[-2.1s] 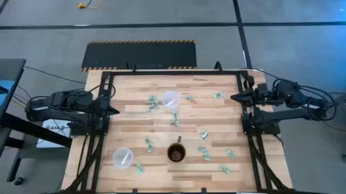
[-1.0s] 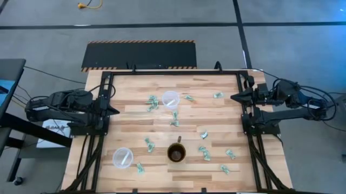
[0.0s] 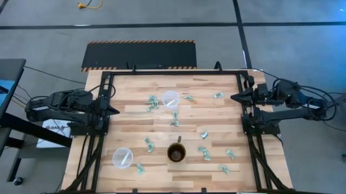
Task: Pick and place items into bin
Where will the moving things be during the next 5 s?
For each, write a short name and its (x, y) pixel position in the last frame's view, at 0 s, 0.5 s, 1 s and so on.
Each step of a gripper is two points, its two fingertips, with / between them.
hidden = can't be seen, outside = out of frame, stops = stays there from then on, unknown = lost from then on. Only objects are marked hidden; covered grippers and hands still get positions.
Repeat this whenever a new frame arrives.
robot's left gripper: (120, 113)/(120, 113) (121, 107)/(121, 107) (121, 105)/(121, 105) (134, 115)/(134, 115) (139, 119)/(139, 119) (140, 120)/(140, 120) (140, 120)/(140, 120) (140, 120)/(140, 120) (140, 120)/(140, 120) (139, 120)/(139, 120) (141, 115)/(141, 115)
robot's right gripper: (231, 97)/(231, 97) (231, 97)/(231, 97) (236, 90)/(236, 90) (223, 93)/(223, 92) (224, 110)/(225, 109) (230, 137)/(231, 135) (234, 155)/(236, 152) (230, 158)/(235, 154) (230, 158)/(234, 154) (229, 157)/(231, 156) (229, 148)/(229, 148)

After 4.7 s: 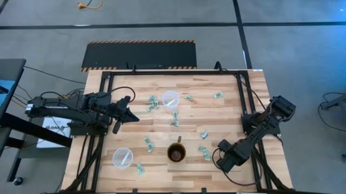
green wrapped candy: hidden hidden (190, 101) (176, 97) (171, 96) (171, 96) (172, 95) hidden (173, 100) stops
robot's left gripper: (139, 120)/(139, 120) (141, 109)/(141, 109) stops
robot's right gripper: (229, 156)/(230, 156) (222, 138)/(222, 138) (189, 101)/(189, 101) (173, 93)/(173, 93) (171, 100)/(171, 99) (171, 100)/(172, 97) (171, 100)/(173, 96) (169, 102)/(170, 96) (189, 113)/(191, 108) (213, 138)/(217, 133) (222, 164)/(227, 160)

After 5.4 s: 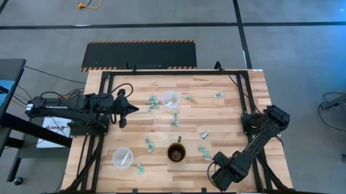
green wrapped candy: hidden hidden hidden hidden hidden hidden hidden (167, 95) (167, 95) (168, 99) (169, 102)
robot's right gripper: (224, 172)/(228, 167) (223, 172)/(227, 168) (224, 172)/(228, 168) (223, 168)/(224, 167) (219, 159)/(219, 159) (198, 125)/(198, 125) (174, 96)/(174, 96) (169, 94)/(169, 94) (169, 98)/(169, 97) (174, 100)/(175, 97) (191, 111)/(192, 108)

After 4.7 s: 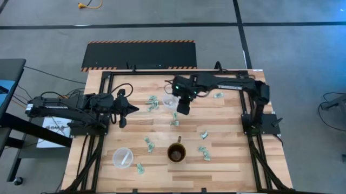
green wrapped candy: (204, 135) hidden hidden hidden hidden hidden hidden hidden hidden (169, 100) hidden
robot's right gripper: (181, 104)/(182, 101) (198, 115)/(199, 112) (206, 130)/(208, 127) (203, 135)/(207, 128) (203, 138)/(206, 132) (203, 135)/(205, 132) (202, 133)/(202, 133) (192, 115)/(192, 115) (171, 94)/(171, 94) (168, 99)/(168, 99) (169, 99)/(170, 98)

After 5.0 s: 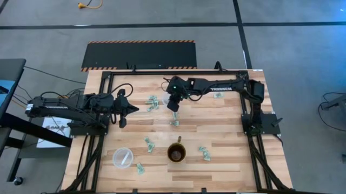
robot's right gripper: (169, 99)/(170, 98) (180, 104)/(181, 102) (200, 129)/(201, 126) (203, 148)/(205, 144) (201, 154)/(204, 148) (201, 151)/(204, 145) (201, 150)/(203, 145) (201, 152)/(203, 147) (203, 149)/(204, 147) (200, 147)/(203, 143) (200, 147)/(203, 140)

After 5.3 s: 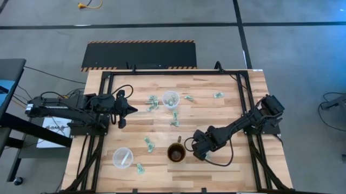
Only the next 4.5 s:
robot's right gripper: (199, 147)/(203, 141) (198, 147)/(201, 142) (197, 149)/(200, 145) (199, 147)/(200, 145) (199, 143)/(199, 143) (195, 119)/(196, 119) (174, 96)/(174, 96) (173, 92)/(173, 92) (172, 94)/(172, 94) (171, 98)/(171, 97)

